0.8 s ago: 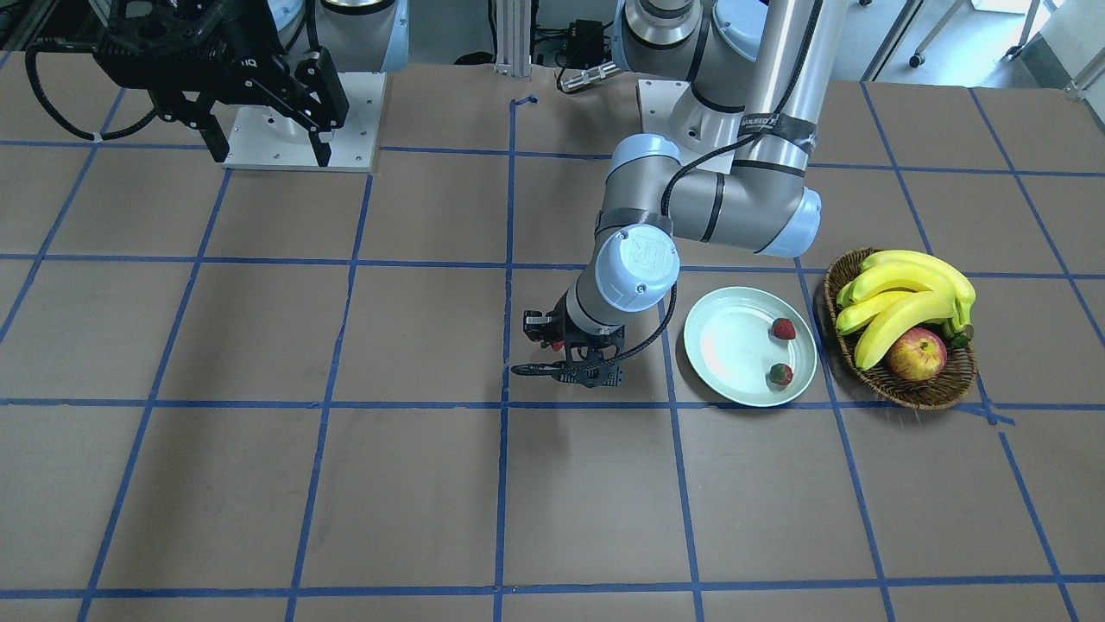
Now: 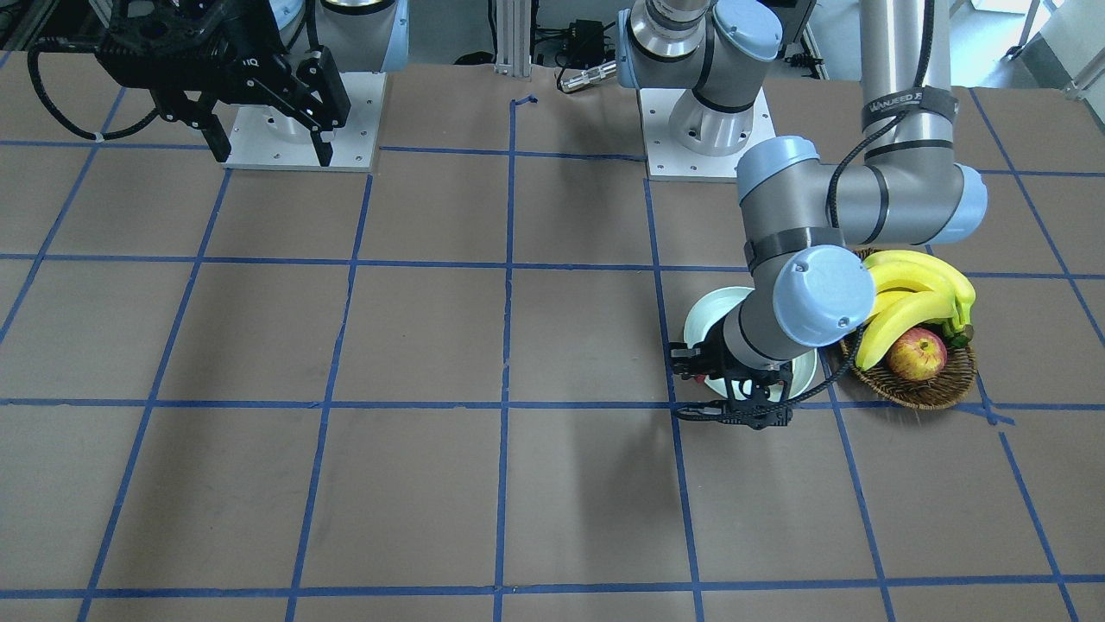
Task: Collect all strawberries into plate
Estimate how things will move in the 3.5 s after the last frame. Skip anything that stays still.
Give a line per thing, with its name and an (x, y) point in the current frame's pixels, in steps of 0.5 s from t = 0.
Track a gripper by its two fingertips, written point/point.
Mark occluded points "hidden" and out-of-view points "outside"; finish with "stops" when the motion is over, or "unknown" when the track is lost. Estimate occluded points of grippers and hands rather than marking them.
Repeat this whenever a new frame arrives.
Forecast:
robot's left gripper: (702, 372)/(679, 372) (760, 358)/(737, 355) (765, 353)/(741, 349) (790, 348)/(734, 340) (839, 327)/(766, 322) (886, 265)/(800, 267) (867, 230)/(782, 236) (841, 208)/(757, 212)

